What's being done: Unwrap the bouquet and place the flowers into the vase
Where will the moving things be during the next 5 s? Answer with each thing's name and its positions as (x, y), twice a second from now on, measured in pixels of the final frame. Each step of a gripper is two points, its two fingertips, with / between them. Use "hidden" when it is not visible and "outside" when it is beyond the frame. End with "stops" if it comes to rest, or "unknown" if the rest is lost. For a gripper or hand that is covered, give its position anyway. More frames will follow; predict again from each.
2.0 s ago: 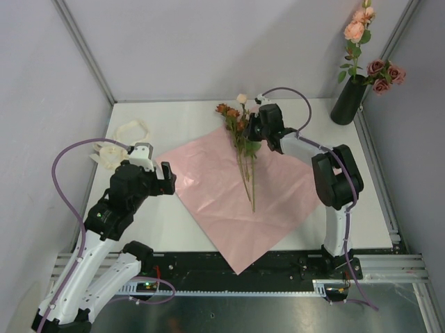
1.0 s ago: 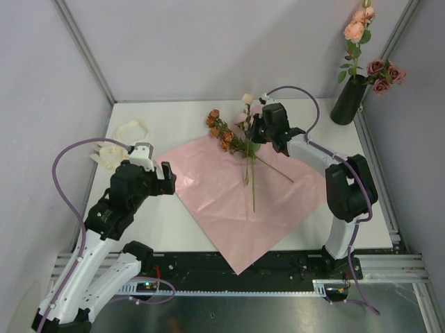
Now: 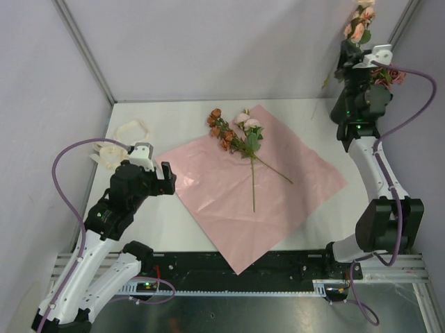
cream rosebud stem: (346, 45) (362, 33) (379, 21) (387, 28) (374, 43) (358, 50) (345, 51) stops
mauve rose spray: (379, 79) (379, 79) (379, 79) (379, 79) (389, 80) (388, 80) (380, 79) stops
robot's right gripper: (344, 41)/(344, 41) (376, 13)/(376, 13) outside (397, 6)/(397, 6) (371, 38)/(383, 38) (366, 40)/(385, 45) (296, 97)/(309, 98) (252, 140)/(261, 138) (248, 149)/(254, 147) (246, 149)/(252, 147) (244, 152)/(248, 151)

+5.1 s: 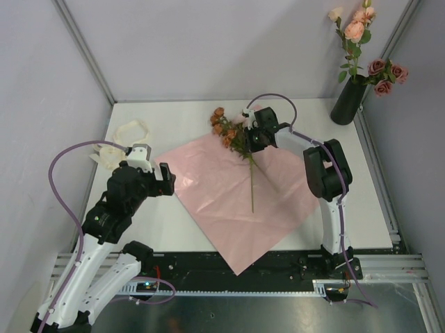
orange rose spray: (241, 145) (242, 133) (241, 140) (239, 149) (236, 153) stops
pale pink flower stem: (249, 157) (250, 144) (249, 151) (246, 161) (240, 166) (235, 166) (233, 164) (231, 163) stops
robot's left gripper: (149, 174)/(174, 176) (149, 174)/(174, 176) (149, 174)/(174, 176) (149, 174)/(174, 176) (154, 175)/(179, 176) (198, 184)/(216, 183) (219, 194)/(229, 194) (225, 198)/(225, 198) stops
robot's right gripper: (246, 152)/(246, 152) (246, 139)/(246, 139) (247, 137)/(247, 137) (238, 157)/(238, 157) (239, 160)/(239, 160) (234, 159)/(234, 159) (234, 157)/(234, 157) (237, 153)/(237, 153) (238, 161)/(242, 163) (234, 167)/(240, 167) (240, 163)/(247, 160)

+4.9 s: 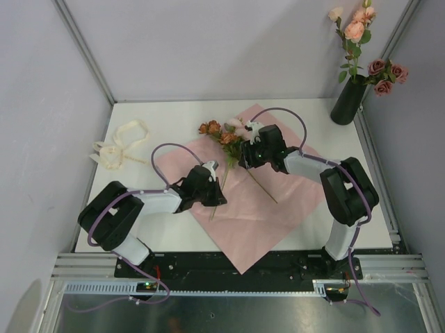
orange rose spray: (234, 154) (234, 154) (234, 152) (240, 125) (249, 83) (315, 33) (361, 18) (369, 24) (373, 30) (376, 40) (382, 48)
mauve rose spray: (380, 79) (380, 79) (380, 79) (380, 79) (380, 79) (380, 79) (380, 79) (384, 80) (388, 81) (400, 78) (396, 75)
robot's left gripper: (226, 201)/(226, 201) (226, 201)/(226, 201) (226, 201)/(227, 201) (226, 200)/(227, 200) (211, 194)/(230, 195) (185, 163)/(209, 167) (151, 168)/(177, 173) (148, 170)/(175, 174) (143, 169)/(171, 172) stops
robot's right gripper: (240, 164)/(247, 161) (238, 161)/(244, 158) (242, 163)/(242, 163) (247, 141)/(247, 141) (259, 111)/(259, 111) (308, 61)/(308, 61) (352, 31)/(352, 31) (374, 19)/(374, 19) (368, 35)/(368, 35) (358, 63)/(364, 63) (360, 55)/(379, 58)

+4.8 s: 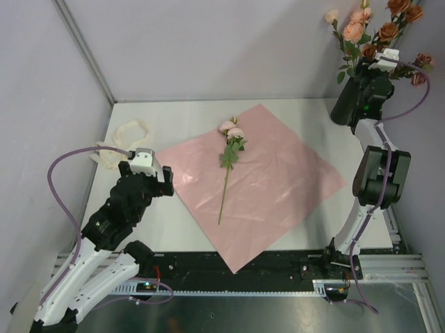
orange rose spray: (382, 46) (381, 53) (377, 60) (369, 67) stops
pale pink flower stem: (229, 164) (229, 164) (229, 164) (229, 164) (229, 164) (229, 164) (229, 164) (229, 164) (232, 147) (236, 129) (246, 106)
robot's right gripper: (362, 57)/(377, 59) (350, 67)/(367, 71) (356, 86)/(371, 93) (342, 91)/(362, 101) (329, 103)/(351, 112) (274, 144)/(290, 149) (237, 159)/(247, 163) (226, 166)/(234, 168) (223, 168)/(228, 169) (224, 166)/(224, 166) (242, 118)/(242, 118)

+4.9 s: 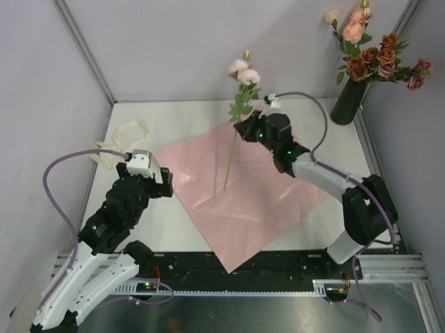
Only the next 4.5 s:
orange rose spray: (368, 68) (368, 68) (368, 68) (374, 66) (377, 62) (379, 58) (381, 61) stops
pale pink flower stem: (239, 113) (289, 63) (354, 25) (374, 20) (375, 30) (374, 42) (364, 49) (357, 54) stops
robot's left gripper: (144, 170)/(171, 173) (144, 170)/(172, 173) (145, 170)/(172, 173) (143, 170)/(171, 173) (143, 170)/(171, 173) (143, 170)/(170, 172) (142, 170)/(170, 172) (144, 170)/(171, 173) (155, 170)/(181, 175) (158, 170)/(183, 175)
robot's right gripper: (237, 125)/(237, 125) (277, 80)/(277, 80) (355, 26)/(355, 26) (371, 22)/(371, 22) (375, 31)/(375, 31) (364, 55)/(364, 55) (352, 70)/(361, 71) (340, 70)/(361, 72) (290, 113)/(312, 115) (258, 161)/(280, 161)

